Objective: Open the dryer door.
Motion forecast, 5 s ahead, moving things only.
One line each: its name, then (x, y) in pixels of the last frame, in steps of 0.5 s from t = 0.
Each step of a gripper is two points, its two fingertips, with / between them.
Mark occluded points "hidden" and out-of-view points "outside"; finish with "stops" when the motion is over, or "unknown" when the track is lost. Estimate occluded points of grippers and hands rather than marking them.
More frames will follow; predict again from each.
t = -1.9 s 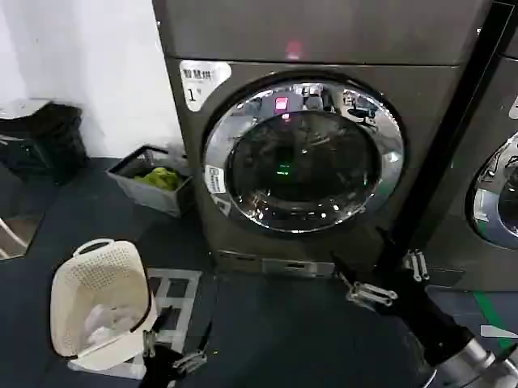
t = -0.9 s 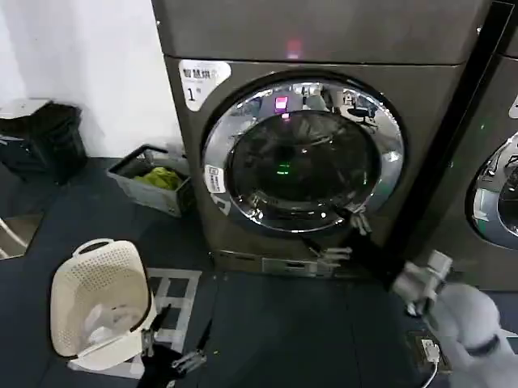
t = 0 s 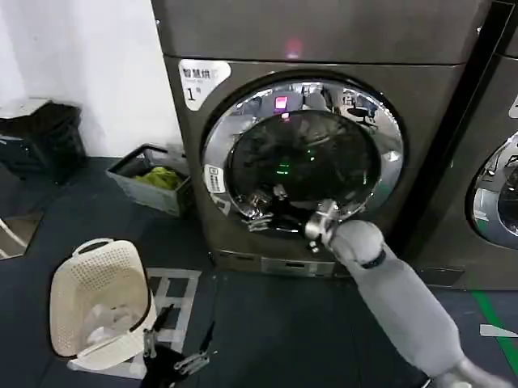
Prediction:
round chrome and glass dryer door: (303, 158) (303, 158) (302, 160) (301, 171) (302, 183) (310, 196) (321, 210) (336, 221) (354, 232) (378, 240) (402, 249)
left gripper: (173, 304)/(214, 321) (175, 305)/(216, 323) (174, 303)/(215, 320) (158, 298)/(200, 311) (138, 283)/(179, 292) (114, 261)/(156, 270) (130, 236)/(169, 247) (180, 228)/(211, 247) (230, 230)/(255, 257) (274, 240)/(298, 273) (318, 250)/(341, 288)
right gripper: (235, 215)/(260, 186) (212, 209)/(237, 179) (201, 212)/(226, 178) (206, 243)/(223, 197) (230, 274)/(235, 224) (243, 307)/(249, 251) (268, 344)/(271, 279) (304, 359)/(303, 292) (326, 365)/(324, 297) outside outside

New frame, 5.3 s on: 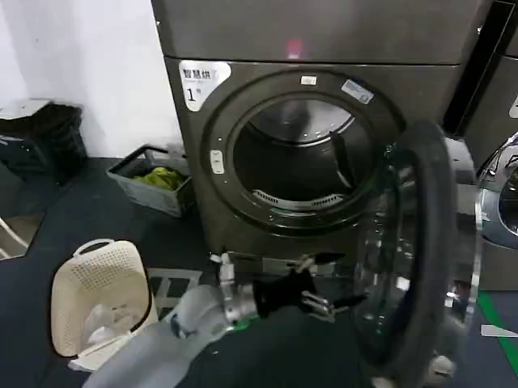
round chrome and glass dryer door: (417, 255) (444, 255) (471, 255) (488, 242) (494, 233) (496, 229) stops
left gripper: (344, 255)/(367, 297) (392, 259)/(420, 304) (440, 263)/(473, 310) (462, 254)/(493, 298) (446, 241)/(477, 279) (444, 231)/(478, 270) (451, 231)/(488, 275) (409, 248)/(436, 299) (298, 246)/(320, 287) (194, 247)/(209, 281) (131, 256)/(134, 293)

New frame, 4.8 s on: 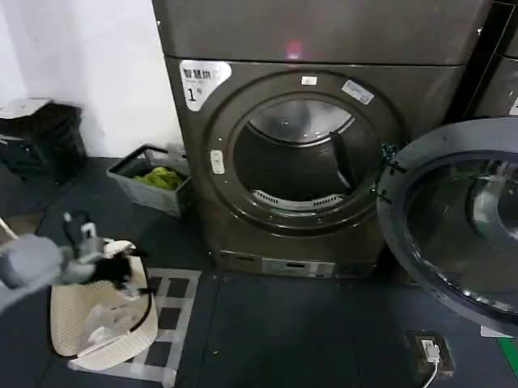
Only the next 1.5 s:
left gripper: (149, 255)/(155, 291) (104, 259)/(102, 296) (83, 262)/(78, 300) (68, 266)/(61, 304)

